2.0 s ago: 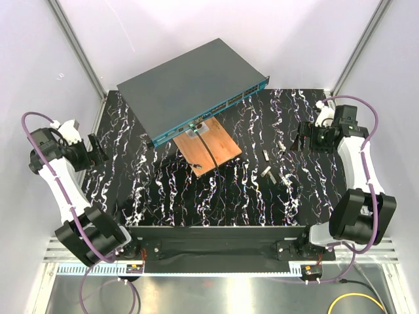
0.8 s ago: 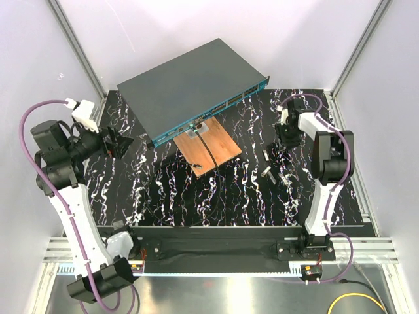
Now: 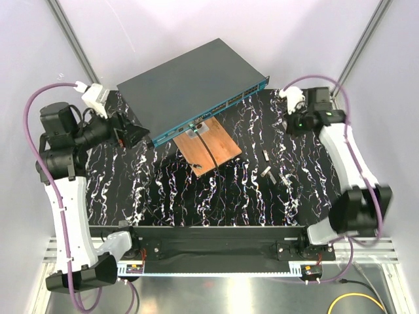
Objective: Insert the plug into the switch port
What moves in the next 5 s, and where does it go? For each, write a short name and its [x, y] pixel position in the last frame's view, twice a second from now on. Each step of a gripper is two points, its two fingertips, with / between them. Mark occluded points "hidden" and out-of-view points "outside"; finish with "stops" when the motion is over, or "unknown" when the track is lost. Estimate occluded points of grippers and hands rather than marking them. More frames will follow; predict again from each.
small silver transceiver plug: [285, 124] hidden [232, 133] [226, 140] [226, 143] [226, 150] [221, 165] [221, 176] [222, 180] [223, 181] hidden
robot's left gripper: [131, 123]/[149, 129] [170, 130]/[178, 133] [214, 142]/[218, 142] [225, 149]/[227, 149] [227, 148]/[227, 149] [221, 157]/[221, 157] [217, 173]/[217, 173] [216, 184]/[216, 184] [218, 185]/[218, 185] [219, 185]/[219, 185] [189, 134]/[193, 139]
robot's right gripper: [288, 131]/[288, 131] [265, 125]/[265, 125] [239, 129]/[239, 129] [228, 136]/[228, 136] [230, 140]/[230, 140] [243, 156]/[242, 135] [244, 186]/[240, 166] [235, 185]/[233, 170] [227, 184]/[225, 171] [225, 179]/[225, 177] [230, 162]/[230, 160]

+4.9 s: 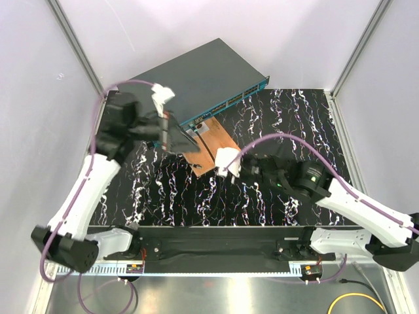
small silver transceiver plug: hidden hidden [217, 128] [211, 127] [208, 125] [208, 124] [208, 124] [206, 124] [206, 123] [205, 123] [203, 121]
robot's left gripper: [197, 143]/[200, 148] [129, 111]/[137, 105] [129, 132]/[133, 118] [136, 136]/[139, 122] [144, 138]/[147, 124] stops
robot's right gripper: [229, 166]/[230, 164] [232, 134]/[233, 132] [222, 136]/[224, 135] [215, 136]/[216, 135] [212, 132]/[214, 131] [212, 131]/[214, 130] [212, 130]/[214, 130] [210, 130]/[212, 129] stops

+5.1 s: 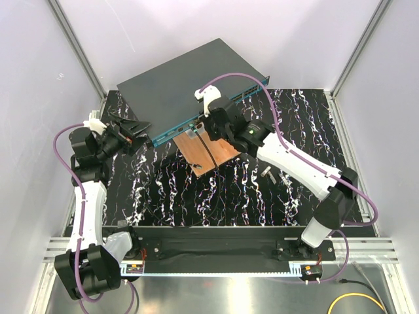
robot's left gripper: [146, 137]/[149, 123] [146, 137]/[149, 123] [147, 137]/[149, 123] [147, 137]/[150, 123] [147, 137]/[150, 123] [148, 138]/[152, 123] [151, 138]/[154, 124] [152, 138]/[155, 125] [151, 138]/[154, 125] [128, 132]/[131, 118] [115, 123]/[121, 111]
robot's right gripper: [207, 127]/[209, 126] [206, 125]/[207, 124] [203, 132]/[216, 123] [215, 136]/[219, 132] [210, 128]/[211, 128] [207, 124]/[207, 124] [207, 123]/[207, 123] [205, 122]/[205, 122] [215, 128]/[221, 125] [255, 149]/[275, 142] [263, 166]/[277, 162]

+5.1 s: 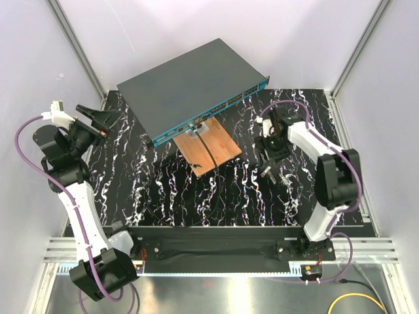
small silver transceiver plug: [266, 156] [266, 156] [266, 156] [269, 131] [266, 107] [236, 108] [228, 107] [223, 108] [213, 118] [218, 138] [228, 145]
robot's left gripper: [115, 124]/[121, 111] [116, 127]/[123, 115] [117, 130]/[125, 118] [111, 116]/[119, 106] [132, 89]/[148, 96] [204, 97]/[222, 119] [221, 98]/[235, 113] [227, 106]/[227, 106] [205, 120]/[205, 120] [213, 141]/[213, 141] [223, 143]/[223, 143]
robot's right gripper: [263, 166]/[275, 162] [263, 158]/[271, 155] [262, 154]/[268, 152] [274, 154]/[274, 154] [269, 94]/[269, 94] [239, 98]/[239, 98] [231, 96]/[231, 96] [228, 102]/[234, 100] [231, 135]/[246, 121] [236, 148]/[247, 130] [232, 155]/[239, 141]

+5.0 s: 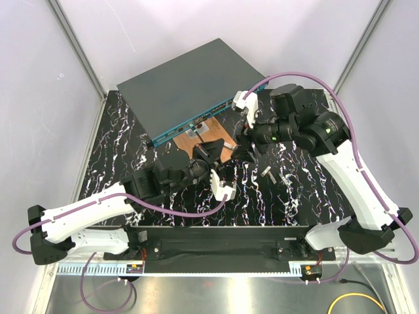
small silver transceiver plug: [228, 145] [228, 144] [229, 142] [232, 138] [235, 129] [228, 125] [221, 124] [218, 122] [214, 122] stops
robot's left gripper: [223, 143]/[223, 143] [223, 141]/[223, 141] [223, 140]/[223, 142] [193, 118]/[204, 142] [123, 121]/[144, 120] [141, 139]/[147, 127] [142, 134]/[146, 122] [143, 135]/[148, 122] [145, 135]/[150, 122] stops
robot's right gripper: [232, 155]/[238, 141] [230, 149]/[234, 141] [231, 146]/[231, 146] [241, 143]/[241, 143] [239, 132]/[239, 132] [233, 129]/[233, 129] [227, 131]/[227, 131] [222, 130]/[222, 130] [219, 128]/[219, 128] stops

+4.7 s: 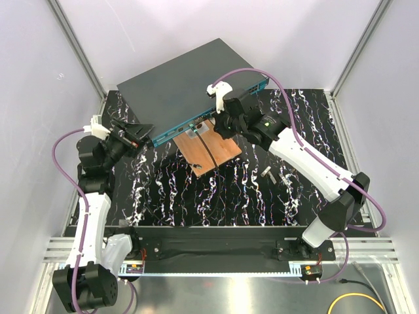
robot's right gripper: [218, 128]/[218, 128] [218, 127]/[218, 127] [218, 126]/[218, 126] [216, 126]/[216, 126] [214, 123]/[214, 123] [211, 120]/[211, 120] [211, 131]/[220, 124] [217, 126]/[217, 126] [210, 120]/[210, 120] stops

